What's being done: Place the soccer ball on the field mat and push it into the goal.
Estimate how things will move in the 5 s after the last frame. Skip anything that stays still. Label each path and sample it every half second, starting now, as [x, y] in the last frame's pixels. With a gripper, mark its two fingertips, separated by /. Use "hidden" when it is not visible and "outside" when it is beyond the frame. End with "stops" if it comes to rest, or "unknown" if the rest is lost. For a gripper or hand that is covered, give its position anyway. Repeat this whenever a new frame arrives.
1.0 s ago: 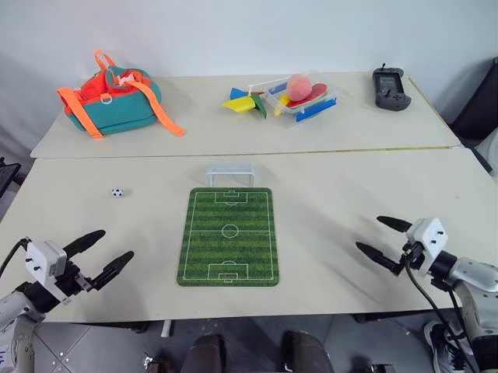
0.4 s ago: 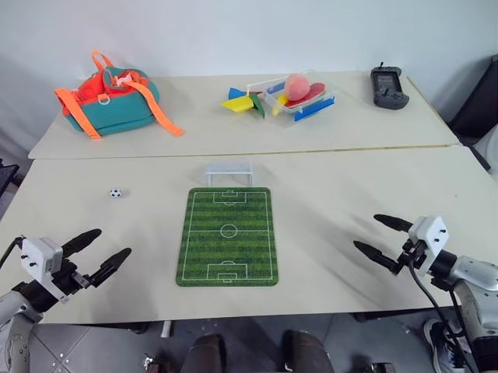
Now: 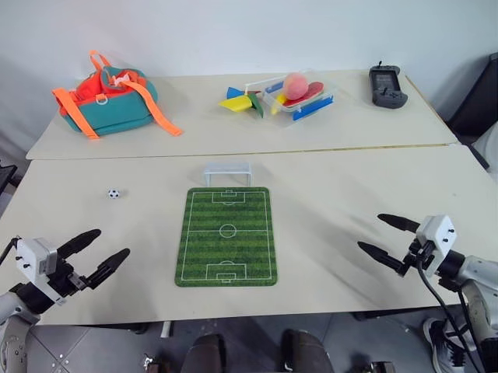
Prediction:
small black and white soccer ball: [115, 193] [115, 193] [115, 193] [120, 194] [144, 202] [186, 228] [225, 264] stops
left gripper: [100, 231]/[129, 250] [90, 189]/[125, 200] [99, 185]/[132, 192] [115, 190]/[142, 195] [148, 196]/[162, 203] [197, 221]/[201, 233] [236, 257]/[239, 272] [235, 261]/[237, 275] [238, 261]/[239, 275] [238, 261]/[239, 278] [233, 270]/[233, 283]
right gripper: [377, 216]/[358, 242] [372, 213]/[353, 244] [372, 211]/[354, 243] [373, 209]/[356, 243] [375, 211]/[364, 248] [373, 234]/[367, 277] [370, 267]/[364, 315] [375, 266]/[364, 312] [375, 261]/[365, 303] [374, 256]/[365, 298] [375, 252]/[366, 293]

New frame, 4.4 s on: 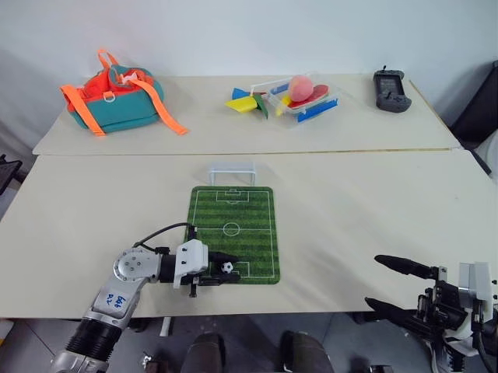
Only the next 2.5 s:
small black and white soccer ball: [227, 267] [228, 266] [228, 265] [229, 256] [235, 212] [243, 167]
left gripper: [239, 259]/[240, 277] [234, 268]/[235, 282] [229, 278]/[229, 287] [228, 271]/[228, 278] [231, 218]/[232, 223] [219, 194]/[220, 197]
right gripper: [374, 257]/[365, 298] [375, 253]/[366, 294] [376, 248]/[367, 290] [373, 240]/[362, 280] [363, 219]/[350, 258] [358, 203]/[345, 237]

